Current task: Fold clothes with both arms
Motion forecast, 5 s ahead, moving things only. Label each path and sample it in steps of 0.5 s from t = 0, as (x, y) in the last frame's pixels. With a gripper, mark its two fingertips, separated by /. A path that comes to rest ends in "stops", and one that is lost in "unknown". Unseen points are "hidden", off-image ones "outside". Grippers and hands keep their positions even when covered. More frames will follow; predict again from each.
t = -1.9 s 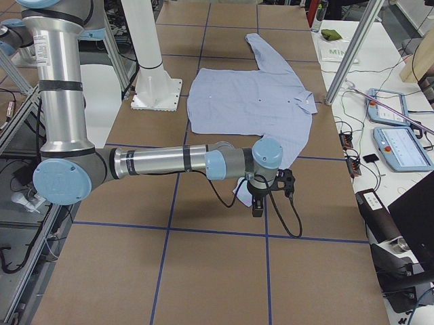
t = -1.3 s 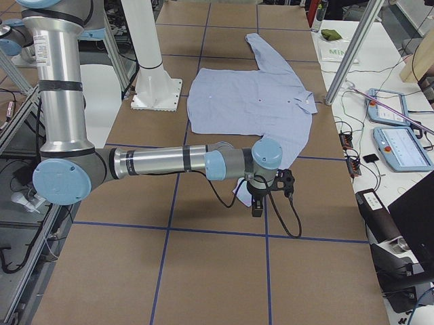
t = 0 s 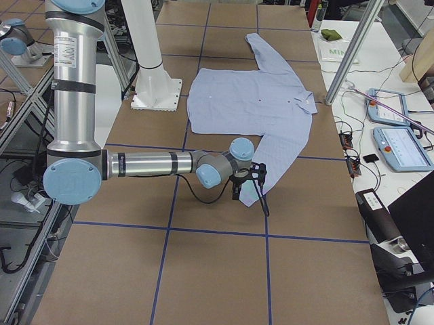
light blue shirt: (256, 110) (256, 110) (256, 110) (256, 110) (256, 110) (255, 108) (254, 104) (253, 100) stops
robot's right gripper: (238, 179)/(236, 197) (239, 182)/(234, 197) (240, 184)/(234, 197) (239, 188)/(235, 197) (238, 191)/(236, 196) (243, 177)/(243, 177) (259, 132)/(259, 132) (266, 86)/(266, 86) (269, 66)/(269, 66) (266, 65)/(266, 65) (269, 58)/(266, 65)

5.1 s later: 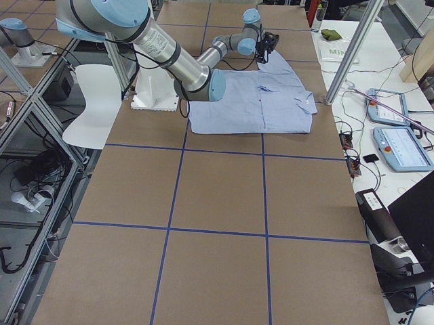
robot's left gripper: outside outside/(249, 4) (254, 15)/(255, 19) (253, 29)/(255, 31) (252, 34)/(254, 36) (251, 34)/(253, 36) (251, 35)/(252, 36) (252, 36)/(252, 36) (266, 39)/(266, 39) (278, 50)/(278, 50) (277, 74)/(277, 74)
robot's right gripper: (269, 55)/(265, 63) (278, 66)/(269, 79) (283, 90)/(275, 104) (284, 100)/(275, 114) (284, 102)/(275, 116) (284, 102)/(275, 116) (284, 102)/(275, 116) (286, 103)/(277, 117) (292, 113)/(282, 127) (293, 127)/(284, 142) (286, 138)/(278, 155)

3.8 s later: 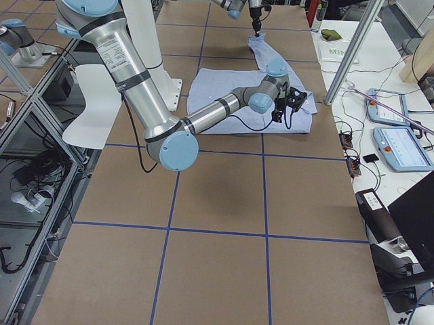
robot's left gripper: (257, 38)/(257, 38) (275, 42)/(275, 42) (278, 65)/(279, 65) (276, 81)/(276, 81) (267, 91)/(268, 91) (262, 90)/(269, 90) (248, 74)/(255, 74) (242, 55)/(245, 56) (243, 51)/(244, 53) stops
robot's right gripper: (290, 107)/(280, 122) (294, 121)/(284, 136) (288, 135)/(280, 151) (286, 139)/(278, 155) (286, 139)/(278, 156) (284, 136)/(276, 153) (252, 118)/(243, 133) (215, 119)/(205, 132) (200, 123)/(190, 135) (197, 125)/(186, 136) (197, 125)/(188, 134)

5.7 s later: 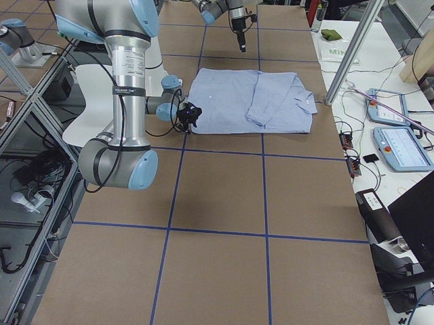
robot's left gripper: (242, 51)/(244, 53) (242, 51)/(244, 53) (241, 51)/(244, 53) (227, 53)/(231, 56) (210, 60)/(213, 65) (203, 64)/(206, 69) (202, 66)/(205, 71) (202, 67)/(204, 71) (202, 67)/(204, 72) stops

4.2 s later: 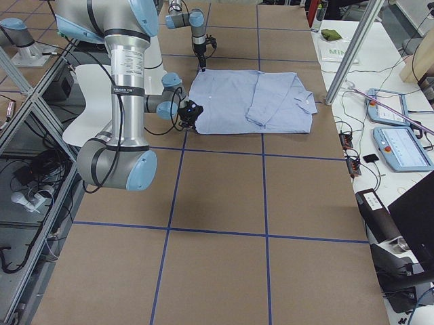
light blue shirt: (249, 102) (248, 101) (247, 100) (247, 99) (252, 98) (257, 98) (263, 98) (269, 99) (272, 99) (274, 100) (275, 101)
robot's left gripper: (203, 68)/(204, 72) (203, 70)/(204, 72) (204, 68)/(204, 68) (202, 59)/(202, 59) (205, 52)/(205, 52) (226, 42)/(226, 42) (240, 38)/(240, 38) (258, 44)/(258, 44) (271, 52)/(272, 52) (282, 58)/(282, 59) (286, 61)/(286, 61)
robot's right gripper: (195, 129)/(195, 129) (195, 129)/(195, 129) (194, 128)/(194, 128) (190, 122)/(190, 122) (197, 114)/(197, 114) (218, 102)/(218, 102) (235, 93)/(235, 93) (253, 90)/(253, 90) (277, 103)/(277, 103) (289, 116)/(289, 116) (293, 120)/(293, 120)

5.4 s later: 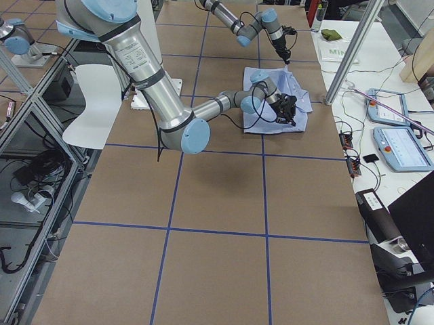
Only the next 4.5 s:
light blue shirt: (275, 102) (275, 102) (275, 102) (275, 102) (275, 102) (275, 102) (275, 101) (265, 102) (236, 106) (210, 112)
robot's left gripper: (288, 64)/(288, 64) (289, 60)/(293, 62) (287, 54)/(291, 56) (284, 50)/(288, 51) (283, 49)/(288, 51) (284, 49)/(288, 50) (283, 49)/(288, 50) (281, 47)/(285, 48) (270, 48)/(274, 48) (247, 55)/(252, 55)
robot's right gripper: (295, 125)/(294, 125) (299, 121)/(296, 125) (305, 107)/(295, 120) (270, 111)/(259, 124) (258, 121)/(246, 132) (256, 124)/(244, 134) (252, 128)/(248, 131) (235, 113)/(234, 113) (185, 102)/(185, 102) (169, 100)/(165, 103)

